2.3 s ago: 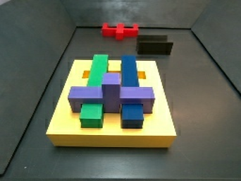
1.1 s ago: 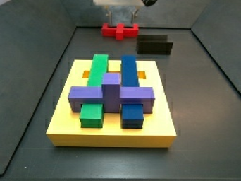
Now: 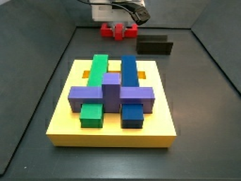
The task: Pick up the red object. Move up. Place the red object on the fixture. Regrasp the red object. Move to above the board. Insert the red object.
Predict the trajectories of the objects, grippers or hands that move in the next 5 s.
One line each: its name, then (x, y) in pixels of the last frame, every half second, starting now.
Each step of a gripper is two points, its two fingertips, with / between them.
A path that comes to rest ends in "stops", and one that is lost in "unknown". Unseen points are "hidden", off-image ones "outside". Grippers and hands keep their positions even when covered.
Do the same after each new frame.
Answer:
red three-pronged block: (119, 32) (121, 30) (119, 31) (119, 24) (120, 19) (126, 14) (136, 2) (143, 4) (150, 9) (158, 18) (160, 25)
robot gripper: (114, 36)/(124, 36) (116, 35)/(125, 35) (114, 36)/(124, 36) (114, 29)/(124, 29) (115, 23)/(125, 23) (121, 17)/(131, 18) (130, 3)/(142, 4) (138, 2)/(150, 3) (146, 4)/(159, 5) (154, 13)/(168, 14) (156, 21)/(169, 21)

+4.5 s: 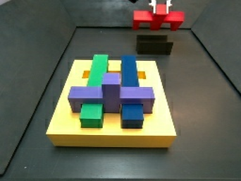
red three-pronged block: (158, 18) (160, 25) (160, 31) (158, 35) (156, 39) stops
robot gripper: (154, 13)/(168, 14) (156, 21)/(169, 21) (157, 27)/(169, 27) (155, 31)/(167, 31) (152, 36)/(166, 36) (147, 36)/(171, 36) (150, 30)/(176, 30) (154, 22)/(181, 24) (155, 20)/(181, 23) stops

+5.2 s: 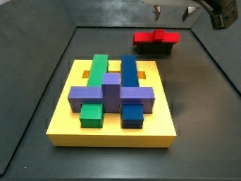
red three-pronged block: (156, 39) (156, 39) (156, 39) (156, 39) (156, 39) (156, 39) (157, 38) (157, 38) (159, 37) (162, 26) hidden
robot gripper: (156, 20)/(183, 22) (155, 24)/(182, 25) (153, 31)/(179, 32) (149, 38)/(174, 39) (147, 36)/(172, 37) (148, 36)/(170, 37) (152, 35)/(165, 36) (154, 35)/(165, 35) (155, 34)/(166, 34) (158, 22)/(169, 22) outside

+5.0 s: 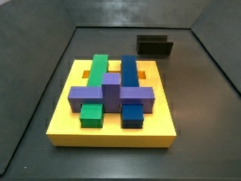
red three-pronged block: hidden hidden hidden hidden hidden (126, 4) (121, 18) (115, 32) (112, 41) (113, 42) (115, 42)
robot gripper: outside outside outside outside outside outside outside (104, 29)/(124, 29) (103, 33)/(122, 33) (103, 35)/(122, 35) (105, 35)/(125, 35)

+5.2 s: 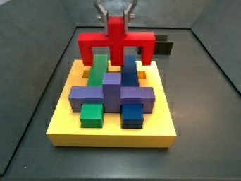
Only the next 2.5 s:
red three-pronged block: (116, 42) (117, 44) (116, 45) (113, 47) (114, 53) (114, 57)
robot gripper: (106, 34)/(126, 34) (108, 37)/(127, 36) (107, 38)/(126, 37) (104, 41)/(122, 40) (105, 46)/(123, 46) (105, 50)/(124, 50)

